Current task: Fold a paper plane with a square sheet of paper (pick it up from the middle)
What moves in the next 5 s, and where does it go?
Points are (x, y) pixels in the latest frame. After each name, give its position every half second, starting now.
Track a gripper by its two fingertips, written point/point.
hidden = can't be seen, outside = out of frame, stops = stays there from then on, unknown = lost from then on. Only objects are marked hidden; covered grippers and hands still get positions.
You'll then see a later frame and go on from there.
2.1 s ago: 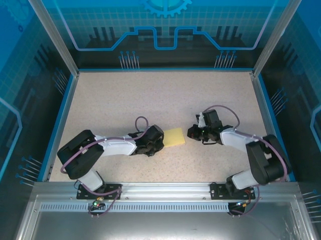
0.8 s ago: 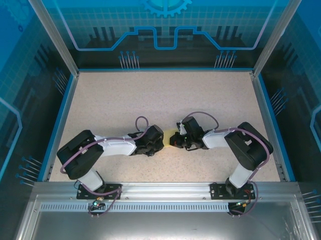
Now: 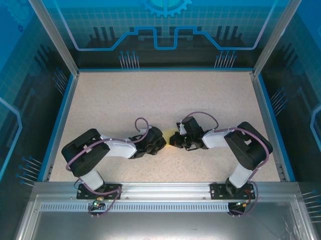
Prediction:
folded yellow paper: (166, 139) (166, 139) (166, 139) (166, 139) (167, 139) (167, 139) (167, 139) (168, 139) (170, 139) (176, 140) (178, 140)
robot's left gripper: (163, 143)/(163, 143) (153, 147)/(153, 146) (139, 146)/(139, 146) (158, 141)/(159, 141) (161, 143)/(162, 143) (162, 144)/(162, 144) (161, 144)/(164, 142) (133, 126)/(143, 117) (124, 130)/(137, 121) (126, 135)/(139, 126) (140, 137)/(152, 130)
robot's right gripper: (170, 143)/(170, 143) (170, 143)/(170, 143) (170, 143)/(170, 143) (170, 143)/(170, 143) (172, 143)/(172, 143) (177, 142)/(177, 142) (188, 134)/(188, 134) (156, 138)/(159, 138) (150, 141)/(152, 141) (173, 147)/(178, 145) (181, 134)/(188, 135)

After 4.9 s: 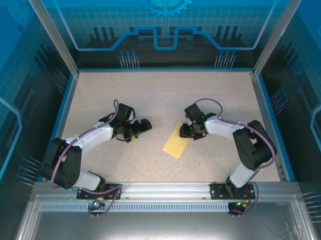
robot's left gripper: (137, 137)/(150, 129) (155, 146)/(163, 141) (155, 148)/(164, 143) (131, 142)/(142, 132) (128, 144)/(140, 133) (128, 145)/(140, 134) (135, 142)/(145, 133) (159, 144)/(160, 142) (166, 145)/(166, 145) stops
robot's right gripper: (182, 135)/(189, 135) (175, 130)/(181, 131) (171, 132)/(180, 132) (161, 151)/(173, 144) (163, 154)/(175, 147) (166, 152)/(176, 147) (168, 150)/(176, 147) (168, 148)/(176, 147) (169, 148)/(175, 147) (169, 138)/(176, 137) (175, 142)/(177, 142)

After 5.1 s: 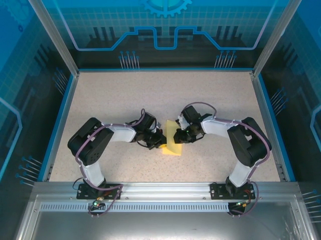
robot's left gripper: (167, 145)/(167, 145) (172, 144)/(172, 144) (173, 144)/(174, 144) (173, 143)/(173, 143) (173, 143)/(173, 143) (174, 142)/(174, 142) (176, 138)/(177, 138) (175, 140)/(176, 140) (175, 141)/(176, 141) stops
robot's right gripper: (175, 142)/(177, 142) (175, 142)/(177, 142) (179, 135)/(184, 136) (175, 142)/(180, 144) (177, 143)/(179, 143) (180, 140)/(181, 141) stops

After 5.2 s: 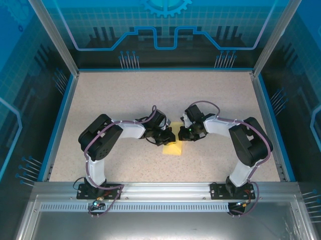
robot's left gripper: (175, 143)/(175, 142) (175, 143)/(175, 143) (175, 143)/(175, 143) (175, 143)/(175, 143) (174, 143)/(175, 143) (171, 140)/(173, 139) (160, 130)/(162, 130) (170, 133)/(170, 133) (170, 138)/(170, 138) stops
robot's right gripper: (180, 139)/(181, 139) (180, 139)/(181, 139) (182, 133)/(184, 133) (179, 140)/(179, 140) (180, 140)/(180, 140) (180, 141)/(180, 141) (180, 141)/(180, 141) (180, 140)/(180, 140) (181, 140)/(181, 140) (173, 141)/(173, 141) (173, 145)/(173, 145)

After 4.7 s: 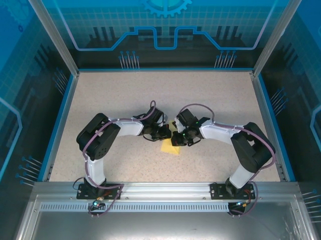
robot's left gripper: (170, 138)/(170, 138) (170, 138)/(170, 138) (170, 138)/(170, 138) (170, 138)/(170, 138) (170, 138)/(170, 138) (170, 138)/(170, 138) (170, 138)/(170, 138) (170, 138)/(170, 138) (170, 138)/(170, 138) (168, 132)/(177, 128) (157, 139)/(170, 133)
robot's right gripper: (173, 144)/(173, 144) (173, 145)/(173, 145) (174, 147)/(174, 147) (181, 155)/(181, 155) (172, 145)/(172, 145) (174, 150)/(174, 150) (180, 153)/(180, 153) (173, 146)/(173, 146) (185, 155)/(185, 155) (181, 134)/(188, 136) (177, 137)/(180, 138)

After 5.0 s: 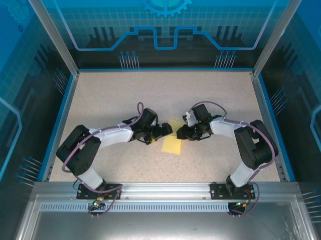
folded yellow paper: (174, 137) (175, 134) (175, 135) (175, 136) (168, 121) (147, 117) (142, 121) (153, 126) (165, 131) (166, 134) (166, 134)
robot's left gripper: (157, 139)/(170, 133) (166, 139)/(175, 133) (172, 139)/(177, 136) (175, 137)/(177, 136) (172, 131)/(172, 131) (146, 117)/(146, 117) (149, 128)/(150, 129) (160, 134)/(166, 136) (174, 130)/(185, 131) (141, 121)/(157, 115) (119, 134)/(133, 124)
robot's right gripper: (177, 137)/(180, 138) (182, 135)/(182, 135) (182, 135)/(182, 135) (183, 130)/(188, 132) (190, 124)/(202, 127) (198, 123)/(213, 127) (200, 125)/(215, 129) (200, 126)/(215, 130) (200, 126)/(215, 130) (182, 127)/(196, 128) (148, 134)/(160, 133)

